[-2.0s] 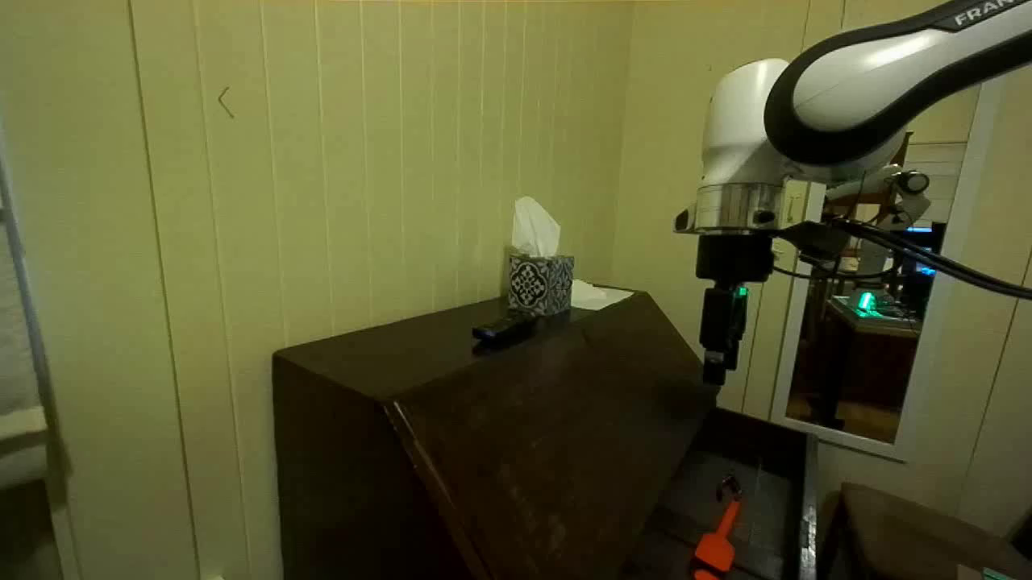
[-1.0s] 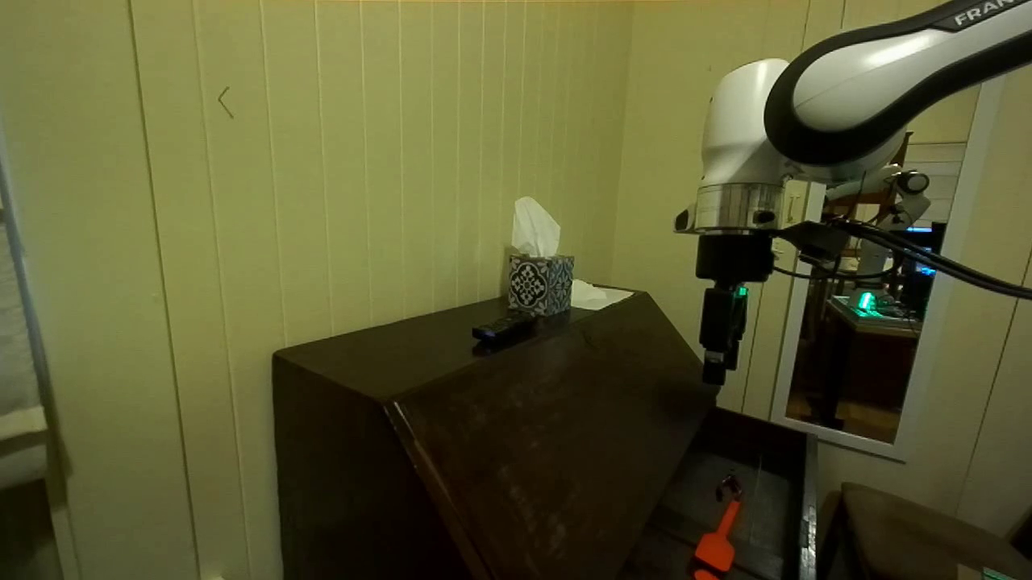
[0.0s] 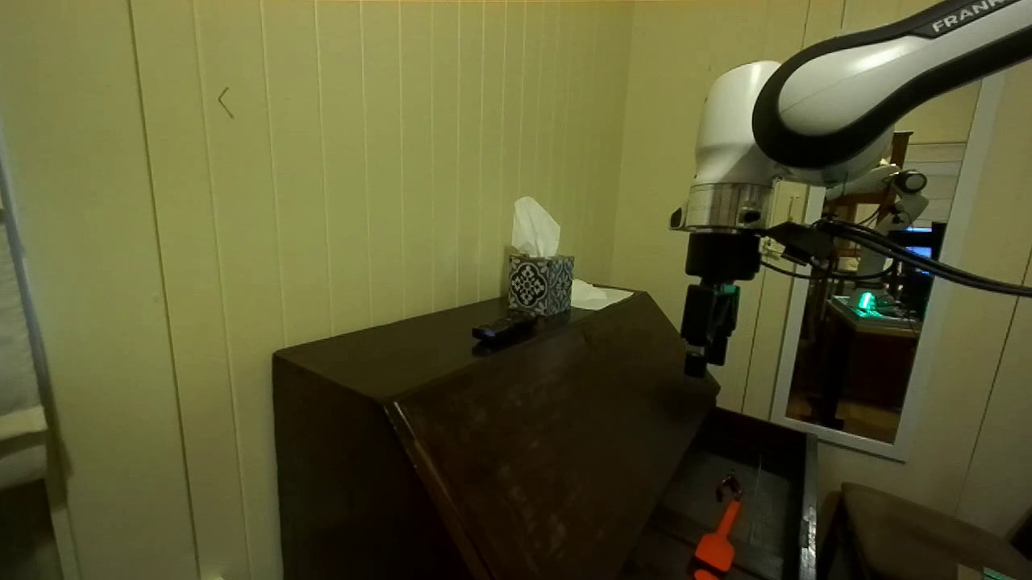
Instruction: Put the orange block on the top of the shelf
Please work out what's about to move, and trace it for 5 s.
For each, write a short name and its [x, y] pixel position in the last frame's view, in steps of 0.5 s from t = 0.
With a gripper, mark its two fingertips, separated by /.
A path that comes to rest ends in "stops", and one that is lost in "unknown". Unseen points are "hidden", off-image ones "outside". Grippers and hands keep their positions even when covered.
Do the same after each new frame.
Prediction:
gripper: [715, 363]/[697, 375] [708, 376]/[683, 390] [725, 426]/[704, 448] [723, 430]/[703, 451] [725, 465]/[704, 487] [719, 522]/[702, 551] [705, 549]/[688, 578] [700, 562]/outside [707, 559]/outside [708, 568]/outside [705, 568]/outside

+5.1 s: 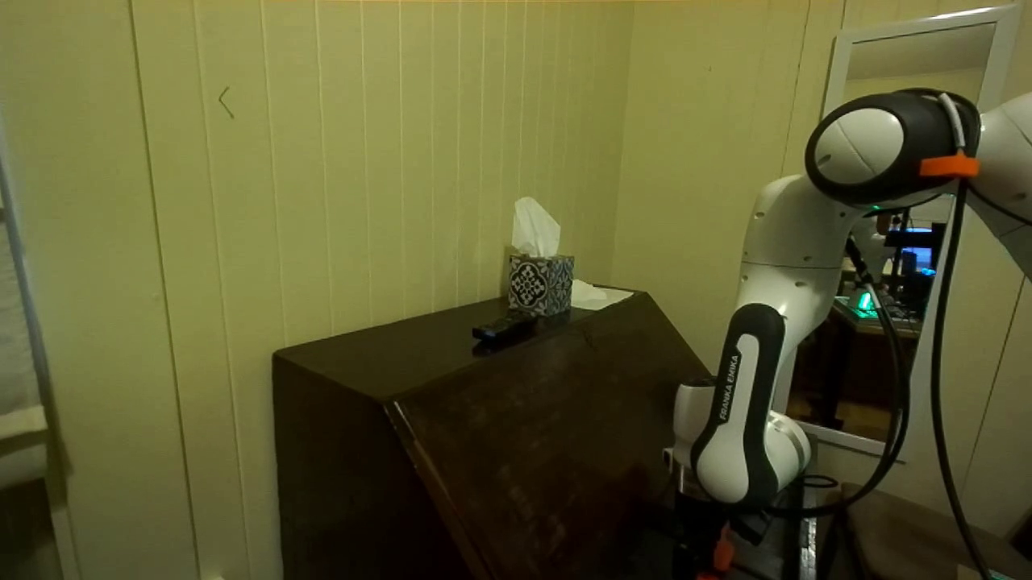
small orange block: [705, 577] [705, 577] [704, 575] [704, 572] [703, 569] [691, 491] [678, 402] [678, 376] [616, 336] [523, 310] [474, 314]
gripper: [706, 569]/outside [705, 574]/outside [701, 578]/outside outside [702, 568]/[693, 578] [686, 513]/[674, 518] [675, 406]/[662, 408] [677, 373]/[666, 375] [622, 330]/[615, 335] [520, 295]/[514, 302] [453, 323]/[448, 332]

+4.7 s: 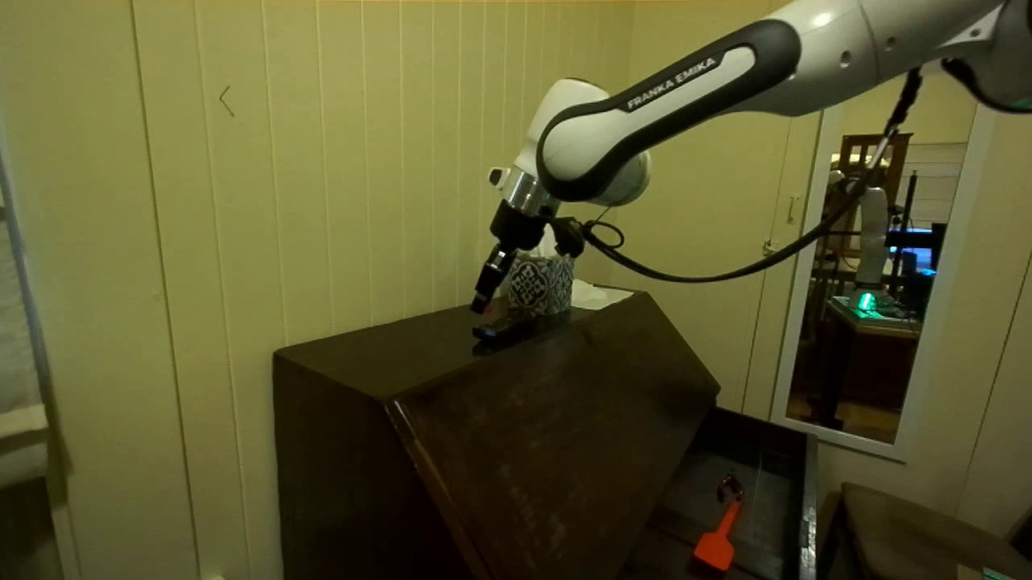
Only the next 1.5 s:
small orange block: [482, 308] [467, 320] [451, 332] [437, 343]
gripper: [482, 304]/[477, 312] [440, 336]/[436, 346] [436, 323]/[430, 340] [465, 274]/[456, 281]

